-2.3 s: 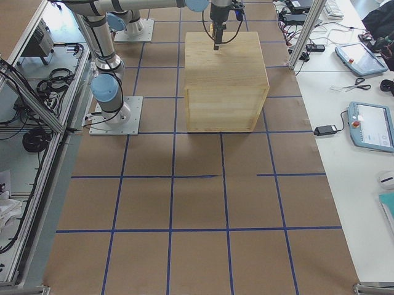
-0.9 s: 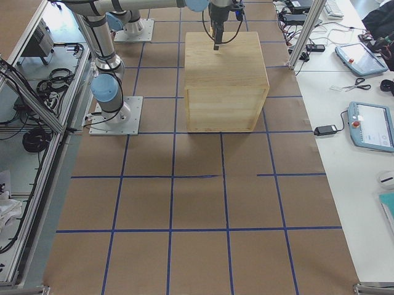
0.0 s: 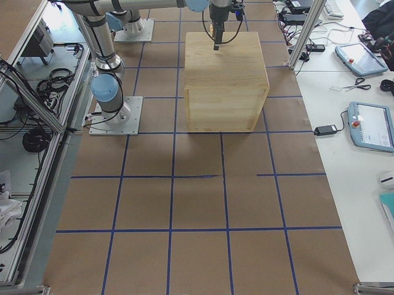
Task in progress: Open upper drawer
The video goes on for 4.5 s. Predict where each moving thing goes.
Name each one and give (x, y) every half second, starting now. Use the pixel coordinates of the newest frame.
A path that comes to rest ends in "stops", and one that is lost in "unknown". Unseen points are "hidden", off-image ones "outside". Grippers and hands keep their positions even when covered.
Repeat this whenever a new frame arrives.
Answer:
wooden upper drawer: hidden (222, 50) (222, 47) (222, 42) (222, 39) (222, 37) stops

